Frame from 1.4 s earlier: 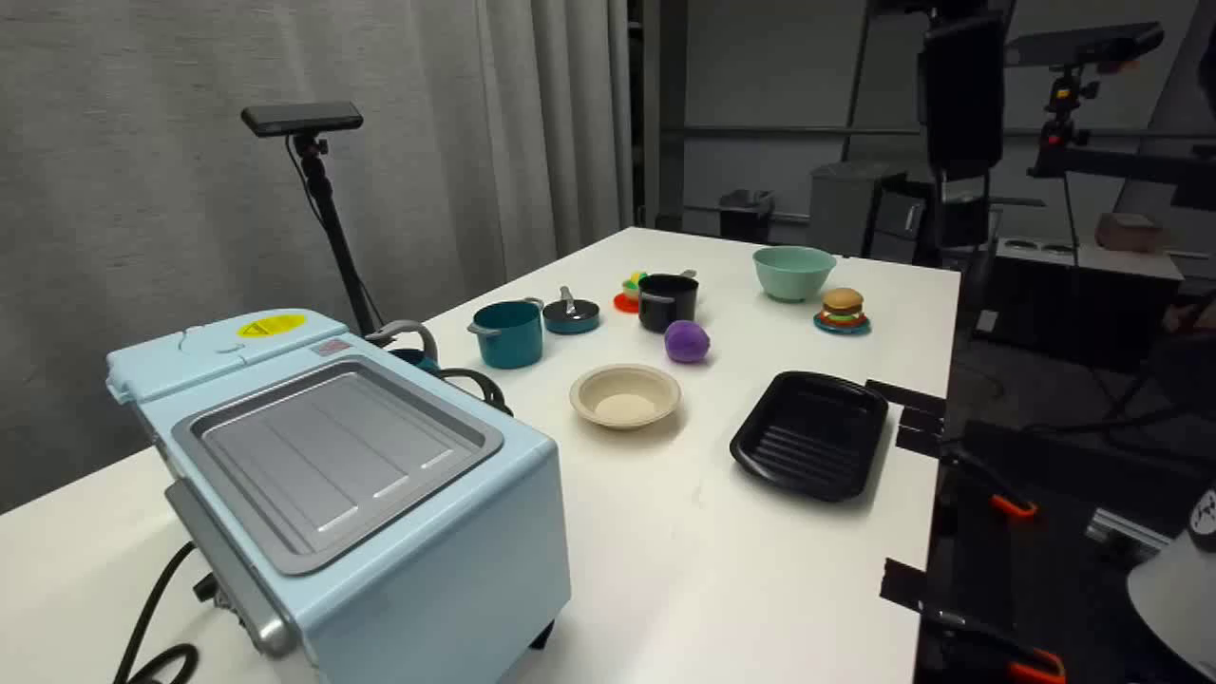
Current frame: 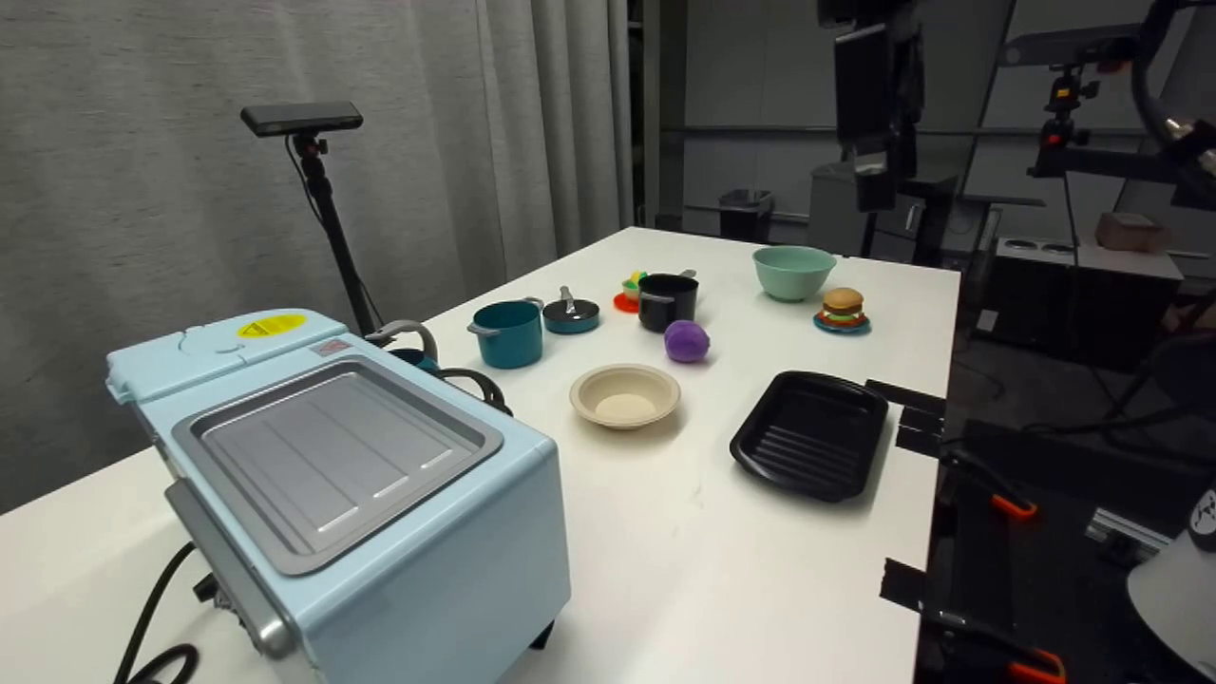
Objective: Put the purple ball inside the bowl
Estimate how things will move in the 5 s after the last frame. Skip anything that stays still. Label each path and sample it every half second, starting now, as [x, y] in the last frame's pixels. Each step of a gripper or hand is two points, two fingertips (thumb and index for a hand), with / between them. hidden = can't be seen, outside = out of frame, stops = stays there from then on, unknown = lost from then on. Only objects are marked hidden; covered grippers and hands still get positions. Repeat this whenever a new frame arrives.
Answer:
purple plush ball: [686, 342] [686, 342] [686, 342] [686, 342] [686, 342] [686, 342] [690, 342] [684, 335] [671, 280] [651, 268] [629, 286]
black robot gripper: [866, 201]/[882, 211] [745, 208]/[790, 212] [694, 231]/[749, 231] [676, 262]/[733, 259] [666, 285]/[726, 282] [658, 308]/[716, 303] [667, 342]/[716, 331] [669, 331]/[695, 325] [657, 272]/[680, 268] [638, 258]/[661, 254] [614, 276]/[639, 272]
operator's hand: outside outside outside outside outside [1135, 294]/[1112, 311] [1138, 304]/[1115, 325] [1151, 263]/[1128, 284] outside outside outside

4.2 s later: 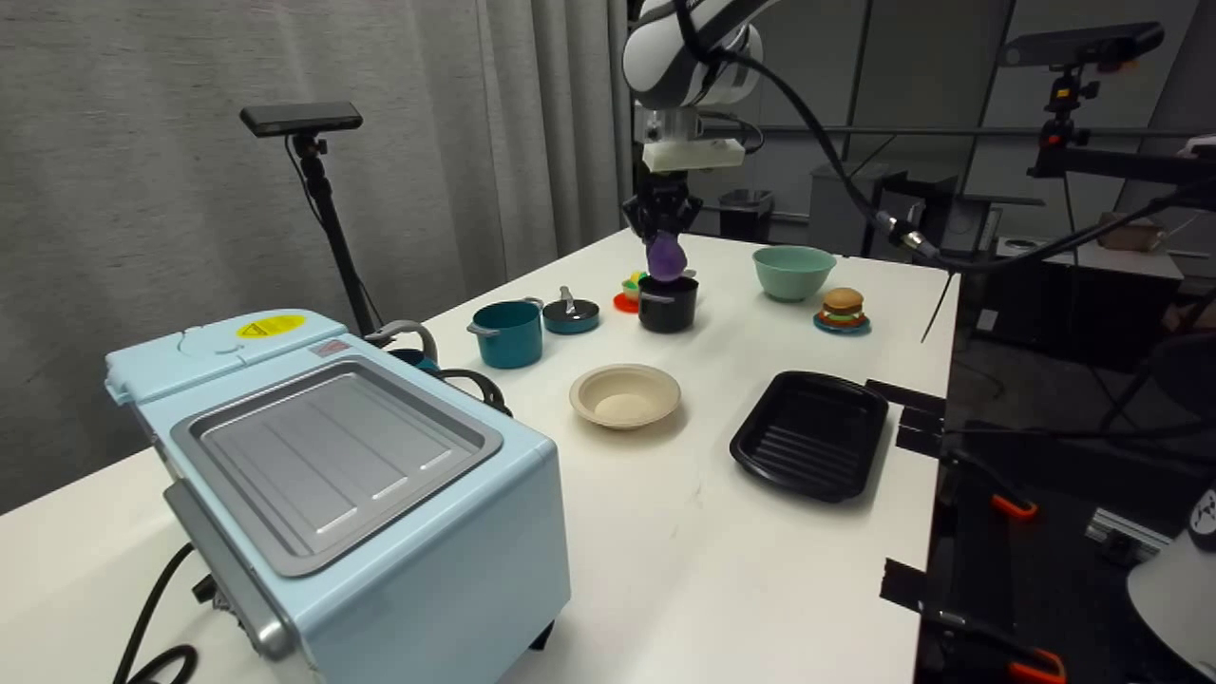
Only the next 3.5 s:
purple plush ball: [665, 256] [642, 275] [619, 294] [611, 328] [624, 362] [633, 381] [637, 390] [638, 391]
black robot gripper: [652, 247]/[675, 243] [628, 265]/[652, 261] [605, 283]/[630, 279] [595, 315]/[620, 312] [604, 351]/[632, 345] [608, 373]/[642, 364] [606, 383]/[653, 369] [602, 386]/[659, 367]
operator's hand: outside outside outside [1141, 308]/[1112, 327] [1145, 320]/[1117, 338] [1150, 314]/[1126, 332] [1153, 295]/[1122, 308] [1155, 277]/[1115, 285]

